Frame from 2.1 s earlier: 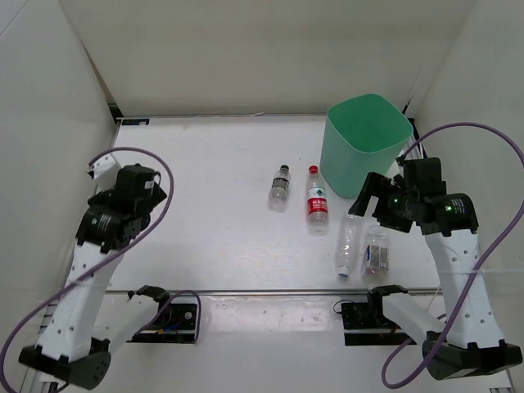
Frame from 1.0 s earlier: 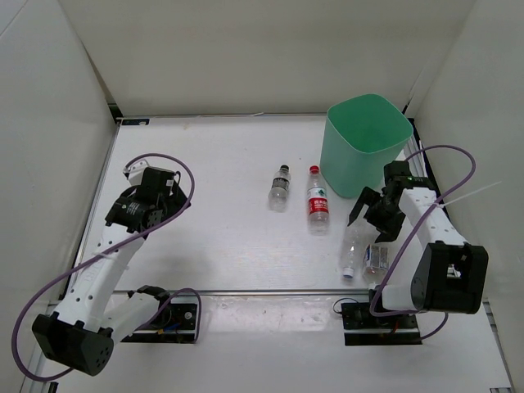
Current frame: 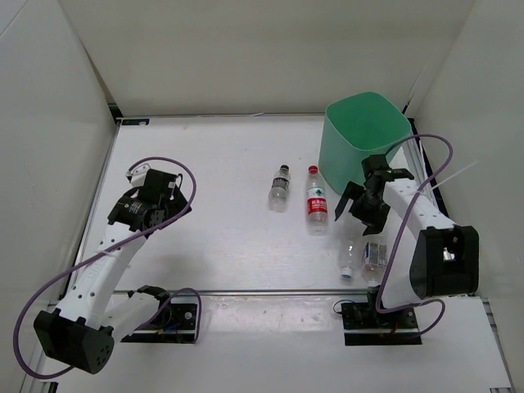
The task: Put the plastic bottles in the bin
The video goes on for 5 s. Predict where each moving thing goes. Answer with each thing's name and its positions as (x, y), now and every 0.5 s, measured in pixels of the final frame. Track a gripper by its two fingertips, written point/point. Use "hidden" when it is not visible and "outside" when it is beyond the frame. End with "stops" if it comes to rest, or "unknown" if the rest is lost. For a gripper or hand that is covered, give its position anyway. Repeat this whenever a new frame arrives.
clear unlabelled bottle with white cap: (348, 246) (345, 246) (341, 251) (364, 169) (368, 122) (355, 139) (356, 145) stops
clear bottle with blue and white label: (375, 253) (374, 253) (376, 253) (376, 253) (376, 253) (376, 253) (376, 253) (374, 253) (367, 251) (373, 207) (384, 140)
robot's left gripper: (155, 224)/(182, 208) (153, 229)/(181, 213) (153, 232)/(180, 216) (155, 236)/(182, 219) (158, 231)/(185, 216) (160, 231)/(188, 216) (163, 236)/(190, 221) (164, 239)/(190, 224) (163, 242)/(189, 226) (163, 241)/(189, 225) (166, 232)/(193, 218)
robot's right gripper: (337, 220)/(363, 233) (336, 234)/(358, 245) (335, 239)/(352, 247) (353, 128)/(372, 137) (376, 93)/(394, 104) (382, 114)/(408, 133) (366, 222)/(390, 243) (366, 236)/(392, 255) (362, 244)/(375, 252) (362, 215)/(374, 227) (400, 102)/(413, 113)

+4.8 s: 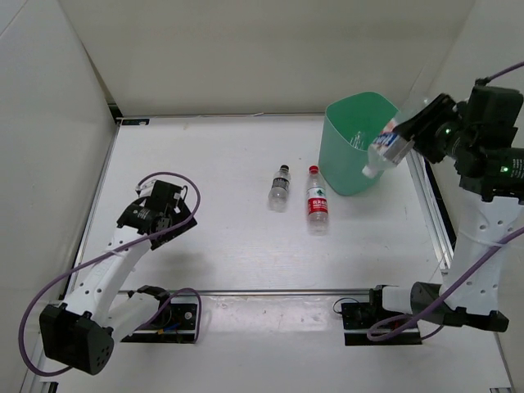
clear bottle with blue and white label: (394, 140) (366, 141) (352, 139) stops
small bottle with black cap and label: (279, 188) (279, 188) (279, 188) (281, 185) (284, 177) (293, 98) (326, 69) (354, 99) (353, 132) (358, 141) (364, 144)
robot's left gripper: (163, 240)/(190, 224) (180, 211)/(207, 199) (234, 172)/(260, 169) (262, 176)/(285, 176) (276, 177)/(292, 177) (276, 81)/(293, 77) (312, 61)/(328, 58) (336, 88)/(359, 85) (289, 128)/(315, 128) (289, 191)/(311, 192) (306, 194)/(327, 194)
robot's right gripper: (395, 129)/(408, 141) (376, 99)/(400, 118) (357, 145)/(383, 161) (357, 167)/(383, 181) (362, 175)/(391, 189) (366, 179)/(396, 194) (377, 169)/(408, 186) (381, 170)/(413, 186) (373, 167)/(405, 182) stops

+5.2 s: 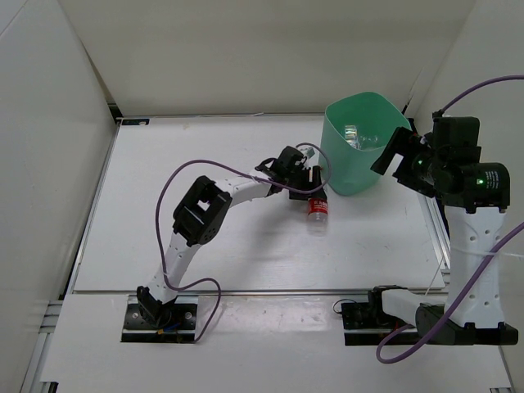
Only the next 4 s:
green plastic bin: (363, 142) (363, 142) (363, 142) (363, 142) (360, 141) (352, 139) (354, 147) (354, 173) (353, 183)
clear bottle with blue and white label: (352, 139) (352, 139) (352, 139) (352, 139) (349, 138) (341, 135) (343, 143) (340, 170) (338, 180)
small bottle with black cap and label: (366, 144) (366, 144) (366, 144) (366, 144) (366, 144) hidden (365, 162) (363, 182) (363, 191)
bottle with red cap and label: (317, 201) (302, 125) (342, 74) (364, 129) (360, 136) (353, 135) (355, 145) (352, 170) (351, 180)
robot's left gripper: (310, 198)/(326, 198) (290, 136)/(308, 137) (328, 75)/(353, 80) (317, 93)/(345, 99) (248, 136)/(280, 143) (219, 157)/(252, 163) (209, 159)/(242, 163) (196, 168)/(229, 169) (187, 184)/(221, 176)
robot's right gripper: (373, 167)/(405, 182) (370, 173)/(402, 188) (376, 169)/(408, 184) (372, 161)/(403, 177) (382, 142)/(396, 159) (379, 140)/(381, 143) (384, 158)/(384, 159) (383, 194)/(384, 196) (374, 178)/(392, 202)

